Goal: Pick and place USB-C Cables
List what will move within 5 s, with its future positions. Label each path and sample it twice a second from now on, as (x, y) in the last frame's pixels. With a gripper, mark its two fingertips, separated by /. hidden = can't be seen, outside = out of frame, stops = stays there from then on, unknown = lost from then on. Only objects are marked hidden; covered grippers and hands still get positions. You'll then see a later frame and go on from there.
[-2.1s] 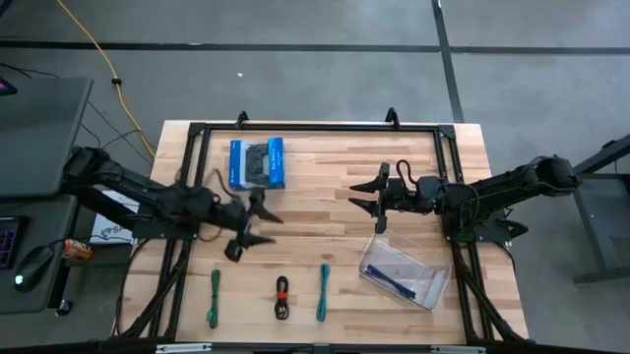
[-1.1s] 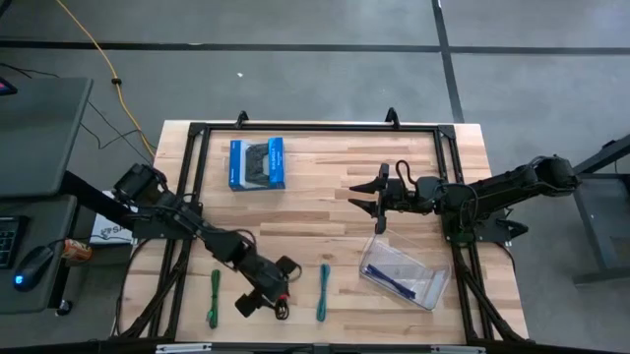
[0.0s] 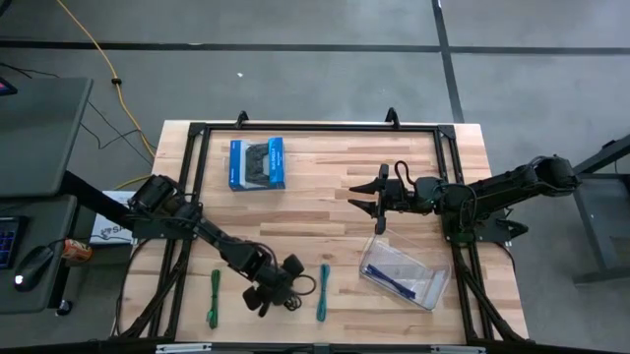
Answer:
black cable with red tie: (285, 294) (285, 294) (285, 292) (285, 285) (286, 273) (291, 249) (296, 196) (285, 201) (291, 201) (300, 202) (314, 207)
robot's left gripper: (292, 286)/(280, 295) (289, 289)/(281, 295) (285, 290)/(284, 290) (285, 292)/(285, 292) (283, 281)/(283, 282) (298, 251)/(298, 252) (306, 196)/(306, 197) (291, 203)/(291, 203) (291, 204)/(290, 205) (306, 205)/(306, 206) (318, 210)/(318, 211)
robot's right gripper: (348, 200)/(349, 190) (348, 200)/(349, 190) (348, 200)/(349, 191) (348, 200)/(349, 191) (348, 201)/(349, 191) (348, 201)/(349, 191) (348, 201)/(349, 191) (348, 200)/(349, 191) (348, 200)/(349, 191) (339, 204)/(339, 195) (320, 209)/(320, 193)

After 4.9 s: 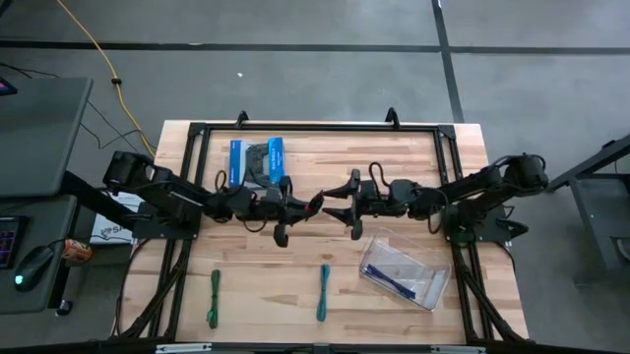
black cable with red tie: (313, 206) (317, 208) (324, 208) (324, 207) (323, 207) (328, 209) (338, 212) (348, 215) (367, 210) (373, 226) (402, 262)
robot's left gripper: (317, 210)/(317, 211) (320, 212)/(320, 213) (329, 212)/(329, 213) (326, 212)/(326, 212) (326, 211)/(326, 214) (326, 210)/(326, 220) (325, 210)/(324, 229) (295, 201)/(294, 221) (271, 189)/(269, 209) stops
robot's right gripper: (322, 209)/(322, 195) (317, 213)/(318, 193) (316, 215)/(317, 194) (316, 211)/(317, 198) (317, 207)/(317, 202) (316, 207)/(317, 202) (318, 206)/(318, 202) (343, 213)/(344, 208) (364, 206)/(365, 201) (367, 221)/(367, 217) (399, 260)/(401, 256)

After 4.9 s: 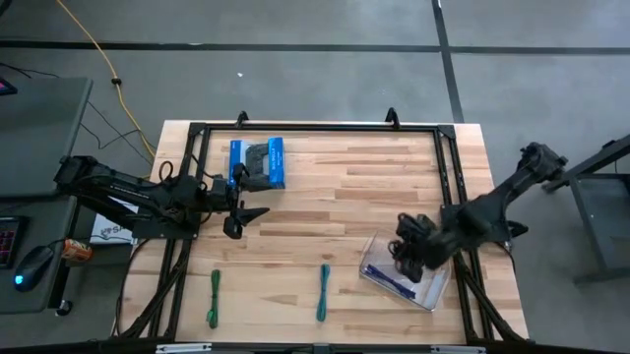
robot's right gripper: (393, 256)/(394, 253) (396, 267)/(398, 263) (396, 271)/(399, 269) (395, 275)/(398, 273) (391, 276)/(395, 274) (390, 276)/(395, 273) (390, 278)/(395, 274) (387, 278)/(398, 270) (390, 280)/(402, 270) (396, 265)/(408, 254) (377, 259)/(387, 246)

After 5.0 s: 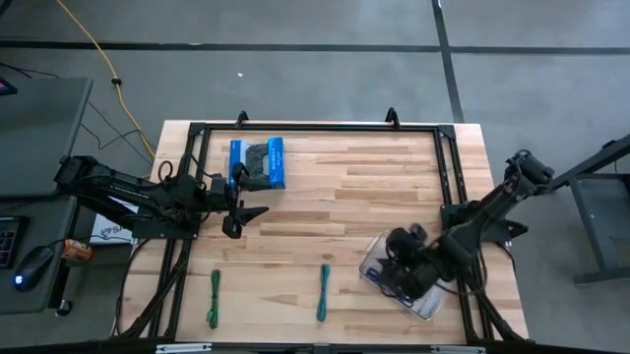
robot's left gripper: (271, 187)/(269, 207) (271, 187)/(269, 207) (271, 188)/(269, 208) (272, 187)/(271, 207) (272, 187)/(271, 207) (274, 200)/(269, 219) (264, 271)/(250, 288) (236, 295)/(220, 308) (224, 289)/(209, 302) (225, 283)/(210, 295) (230, 283)/(215, 295)
robot's right gripper: (377, 259)/(387, 246) (341, 211)/(348, 195) (339, 201)/(344, 185) (347, 206)/(347, 189) stops

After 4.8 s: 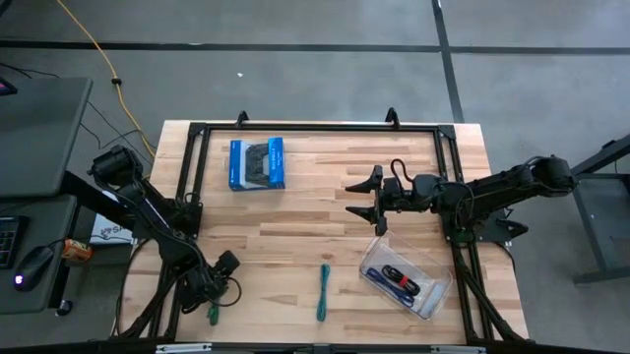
green bundled cable: (215, 297) (220, 296) (225, 294) (251, 291) (274, 258) (290, 199) (294, 205) (321, 209) (322, 213) stops
robot's left gripper: (228, 282)/(214, 295) (228, 284)/(217, 293) (223, 289)/(222, 289) (233, 291)/(233, 291) (292, 258)/(292, 258) (291, 206)/(291, 206) (294, 211)/(294, 211) (320, 215)/(320, 215) (322, 220)/(322, 220) (322, 219)/(322, 219) (321, 221)/(320, 227)
robot's right gripper: (346, 207)/(345, 190) (346, 208)/(345, 191) (346, 208)/(345, 191) (346, 208)/(345, 191) (345, 208)/(345, 192) (344, 203)/(343, 187) (336, 205)/(336, 190) (324, 213)/(324, 197) (308, 218)/(308, 201) (308, 210)/(308, 208) (310, 211)/(310, 210)

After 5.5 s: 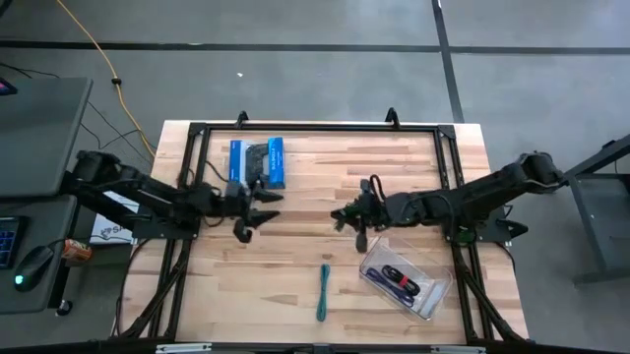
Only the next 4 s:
green bundled cable: (345, 214) (368, 237) (390, 259) hidden hidden hidden hidden hidden hidden
robot's left gripper: (285, 200)/(282, 213) (273, 198)/(269, 211) stops
robot's right gripper: (330, 215)/(330, 214) (356, 224)/(356, 224) (380, 242)/(380, 242) (393, 262)/(393, 262) (406, 268)/(406, 268) (394, 276)/(394, 276) (395, 275)/(395, 275) stops

